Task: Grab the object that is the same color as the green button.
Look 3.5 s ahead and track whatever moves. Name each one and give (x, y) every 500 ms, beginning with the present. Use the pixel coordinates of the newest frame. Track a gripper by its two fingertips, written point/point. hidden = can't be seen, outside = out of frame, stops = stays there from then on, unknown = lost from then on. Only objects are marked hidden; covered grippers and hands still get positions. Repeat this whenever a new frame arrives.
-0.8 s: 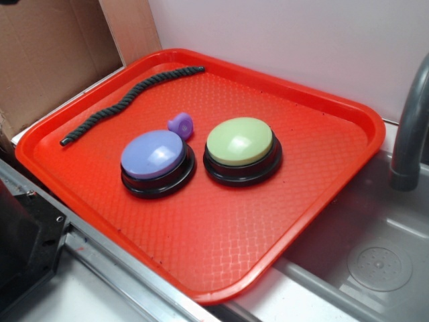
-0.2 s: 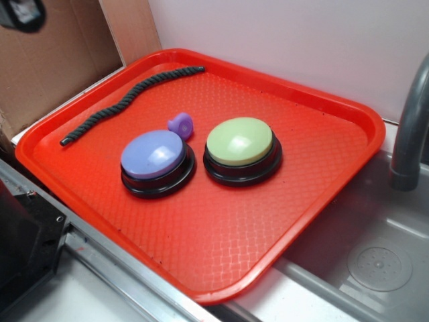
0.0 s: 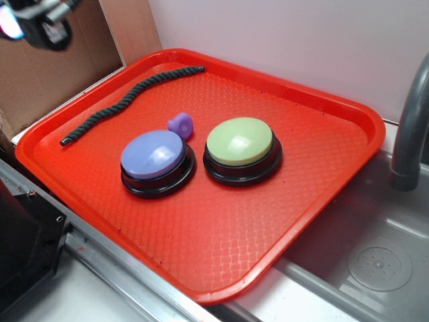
dark green twisted rope: (128, 99) (128, 99) (128, 99) (126, 97) (127, 95) (130, 95) (127, 97) (136, 70)
robot's right gripper: (18, 37)/(56, 44) (68, 83)/(107, 89) (84, 106)/(124, 109) (94, 113)/(134, 114) (99, 113)/(126, 112) (104, 113)/(117, 112) (110, 111)/(122, 111) (129, 60)/(141, 60)

